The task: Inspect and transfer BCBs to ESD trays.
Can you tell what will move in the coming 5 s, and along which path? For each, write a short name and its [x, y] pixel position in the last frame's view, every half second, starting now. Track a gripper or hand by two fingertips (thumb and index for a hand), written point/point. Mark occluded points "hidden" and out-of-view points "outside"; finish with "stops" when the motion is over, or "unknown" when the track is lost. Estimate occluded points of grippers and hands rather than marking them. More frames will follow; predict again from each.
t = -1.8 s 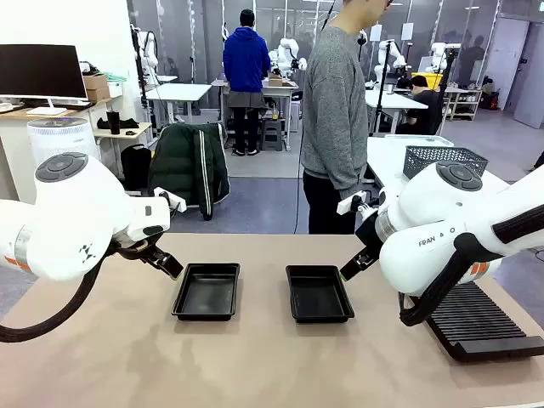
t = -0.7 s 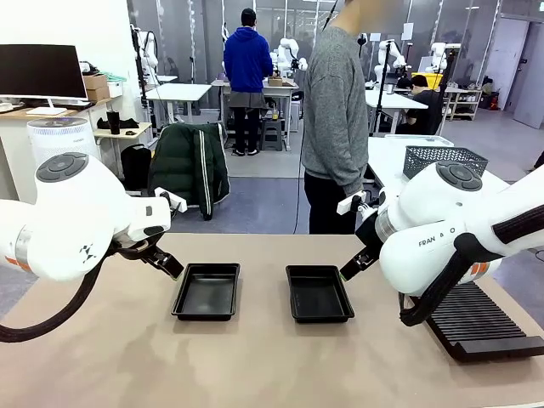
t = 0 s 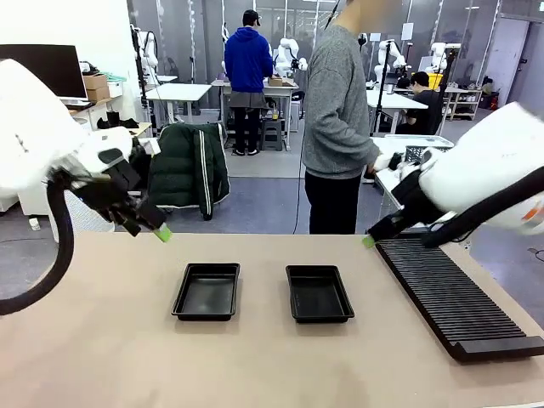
hand on the left: [380, 165]/[379, 173] [438, 127]/[439, 135] [443, 148]/[446, 154] [447, 158]/[451, 162] [448, 152]/[454, 153] [450, 147]/[458, 143] [438, 130]/[444, 130] [422, 110]/[424, 117] [419, 110]/[421, 115] [412, 118]/[419, 120] [395, 140]/[400, 143]
hand on the right: outside outside outside outside outside outside outside [415, 103]/[424, 105] outside [410, 111]/[426, 100] [408, 118]/[429, 101]
robot's left gripper: [169, 242]/[141, 235] [155, 203]/[135, 211] [117, 175]/[112, 199] [72, 156]/[87, 189] [39, 150]/[71, 187] [25, 165]/[61, 198] [27, 165]/[63, 200] [31, 168]/[63, 206] [30, 159]/[60, 200] stops
robot's right gripper: [387, 236]/[362, 247] [419, 215]/[403, 209] [445, 218]/[439, 195] [457, 218]/[460, 185] [473, 221]/[485, 187] [474, 216]/[492, 181] [474, 217]/[491, 181] [479, 217]/[495, 176] stops

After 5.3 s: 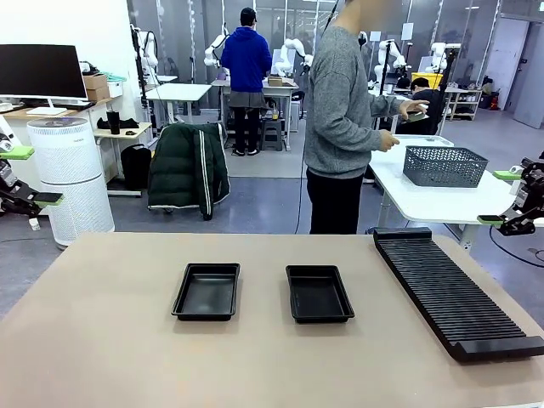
hand on the left: [396, 139]/[400, 143] [396, 139]/[401, 143] [398, 136]/[403, 140] [406, 117]/[415, 124] [412, 110]/[420, 117] [424, 109]/[427, 116] [438, 108]/[442, 117] [443, 109]/[448, 117] [442, 110]/[447, 119] [441, 110]/[447, 118] [436, 109]/[440, 117]
hand on the right: [408, 118]/[429, 102] [408, 118]/[429, 102] [408, 116]/[427, 103] [404, 108]/[416, 108] [402, 105]/[411, 110] outside outside outside outside outside outside

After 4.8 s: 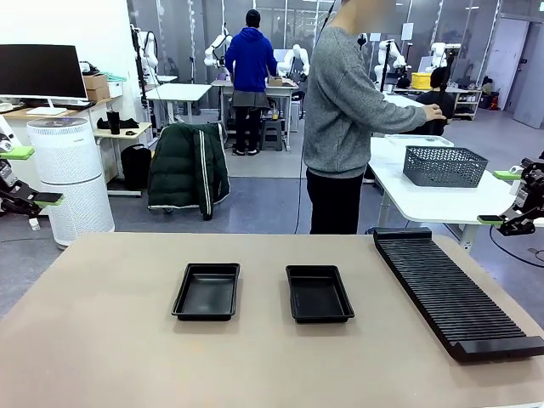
green circuit board: hidden hidden hidden [413, 113] [417, 111] [413, 116] [404, 134] [424, 150] [440, 229] [443, 263] [443, 274]
hand on the left: [440, 110]/[445, 118] [428, 109]/[431, 116] [420, 106]/[426, 117] [407, 112]/[415, 123] [396, 121]/[400, 131] [377, 132]/[377, 141] [322, 156]/[320, 164] [289, 174]/[289, 183] [290, 187]/[290, 195] [291, 191]/[290, 200] [291, 193]/[290, 202]
hand on the right: outside outside outside [401, 114]/[413, 119] [405, 112]/[417, 117] [414, 113]/[414, 121] [408, 127]/[417, 129] [426, 134]/[434, 149] [439, 215]/[444, 222] [441, 250]/[445, 256] [441, 262]/[446, 271]

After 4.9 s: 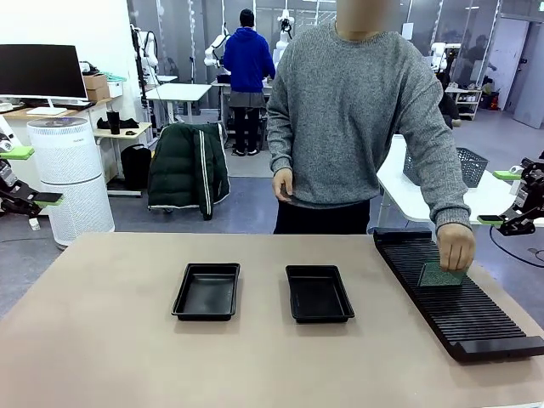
hand on the left: [292, 193]/[290, 201] [289, 194]/[288, 202] [270, 212]/[267, 218] [262, 220]/[258, 225] [269, 222]/[266, 227] [298, 214]/[296, 220] [352, 190]/[349, 196] [400, 150]/[398, 157] [431, 146]/[434, 150] [442, 161]/[450, 162] [442, 163]/[449, 163]
hand on the right: [441, 261]/[445, 269] [443, 264]/[453, 276] [429, 188]/[440, 191] [378, 202]/[385, 205] [357, 205]/[362, 208] [359, 198]/[364, 202] outside outside outside outside outside
robot's right gripper: [481, 218]/[495, 177] [481, 218]/[495, 177] [481, 218]/[495, 177] [480, 216]/[493, 175] [489, 194]/[492, 160] [495, 190]/[492, 177] [492, 183]/[497, 194] [497, 185]/[510, 206] [493, 184]/[516, 207] stops

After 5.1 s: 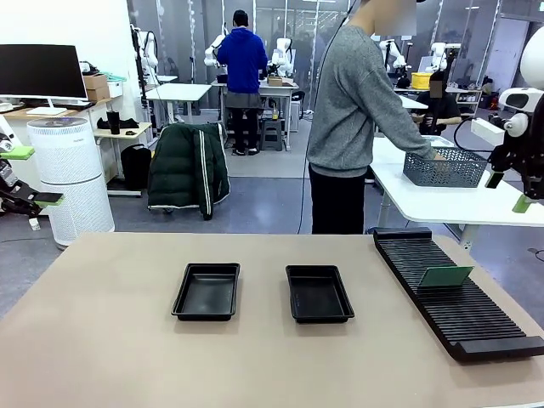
hand on the left: [442, 162]/[449, 163] [451, 157]/[458, 158] [450, 115]/[452, 124] [435, 112]/[439, 120] [430, 109]/[436, 113] [408, 128]/[413, 131] [403, 134]/[407, 138] [403, 134]/[407, 138] [416, 118]/[425, 124] [424, 107]/[435, 116] [432, 106]/[439, 116]
hand on the right: outside outside outside outside [416, 110]/[433, 103] [415, 116]/[435, 102] [415, 117]/[436, 102] [415, 117]/[437, 102] [415, 113]/[431, 103] [413, 113]/[425, 104] [410, 115]/[418, 108]
robot's right gripper: [491, 189]/[516, 212] [472, 208]/[495, 232] [458, 227]/[480, 252] [450, 244]/[472, 268] [445, 253]/[465, 277] [445, 262]/[462, 282] [446, 266]/[458, 280] [447, 269]/[453, 277] [449, 272]/[451, 274] stops

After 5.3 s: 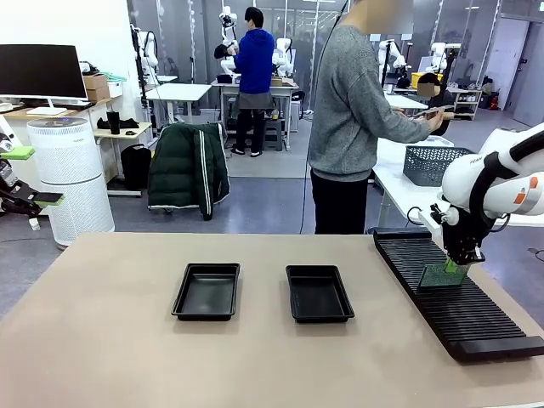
green circuit board: [444, 275] [445, 270] [462, 243] [479, 215] [499, 188] [507, 179] [507, 178] [507, 178] [490, 182] [436, 192] [393, 198]
green circuit board: [434, 110] [436, 109] [436, 109] [436, 109] [437, 110] [451, 115] hidden hidden hidden hidden hidden
hand on the left: [441, 110]/[444, 117] [440, 110]/[441, 116] [440, 111]/[442, 116] [440, 111]/[442, 116] [441, 111]/[443, 117] [457, 111]/[455, 119] [450, 110]/[453, 115] [441, 108]/[447, 111] [440, 106]/[446, 110] [433, 112]/[440, 117] [419, 125]/[426, 127]
hand on the right: [407, 116]/[411, 112] [405, 115]/[408, 111] [408, 116]/[410, 112] [411, 117]/[413, 113] [412, 118]/[414, 113] outside outside [424, 104]/[433, 100] [433, 107]/[445, 108] [445, 109]/[459, 116] outside
robot's right gripper: [449, 271]/[450, 271] [451, 265]/[452, 265] [467, 239]/[468, 240] [484, 207]/[485, 208] [507, 179]/[507, 180] [515, 171]/[515, 171] [515, 171]/[516, 171] [515, 171]/[516, 171] [510, 172]/[511, 172] [445, 184]/[446, 184] [364, 197]/[363, 197]

